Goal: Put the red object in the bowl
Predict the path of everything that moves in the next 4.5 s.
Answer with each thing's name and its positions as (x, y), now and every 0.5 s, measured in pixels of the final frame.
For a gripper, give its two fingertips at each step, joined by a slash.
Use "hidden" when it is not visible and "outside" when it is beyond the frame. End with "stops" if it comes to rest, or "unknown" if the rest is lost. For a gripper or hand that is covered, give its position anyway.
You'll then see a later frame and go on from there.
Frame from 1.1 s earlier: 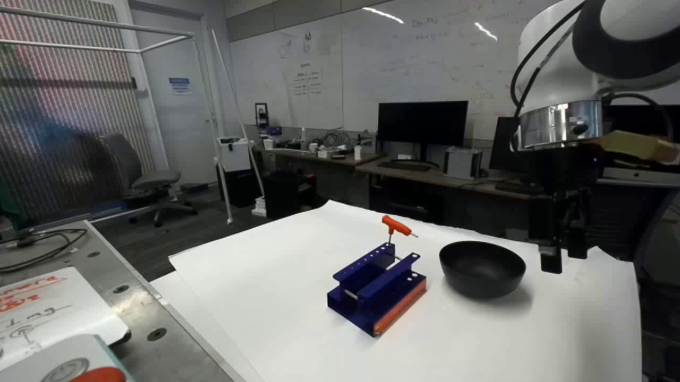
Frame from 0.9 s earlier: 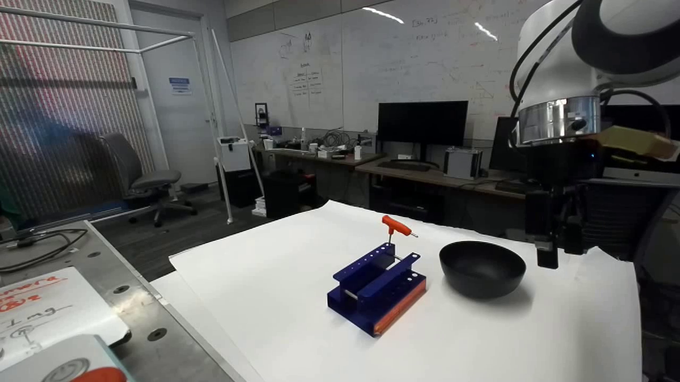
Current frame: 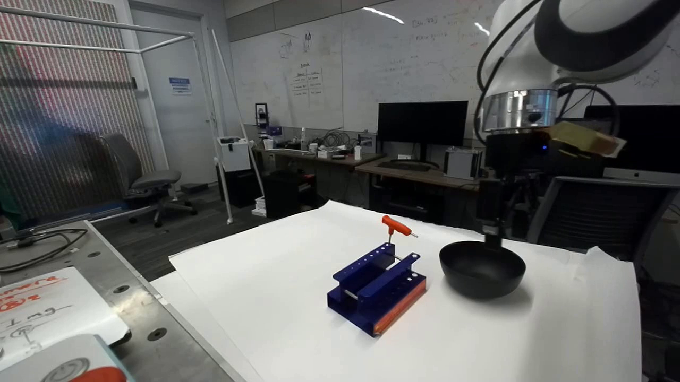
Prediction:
red T-handle hex key: (395, 233) (395, 233) (395, 233) (395, 234) (395, 234) (399, 227) (423, 191) (466, 193) (475, 237) (465, 263)
gripper: (516, 238)/(493, 250) (426, 214)/(399, 226) (401, 211)/(374, 222) (407, 224)/(380, 235) (403, 231)/(385, 238) (398, 234)/(392, 236) (421, 193)/(415, 195) (476, 183)/(468, 187) (486, 239)/(479, 245) (464, 238)/(439, 251)

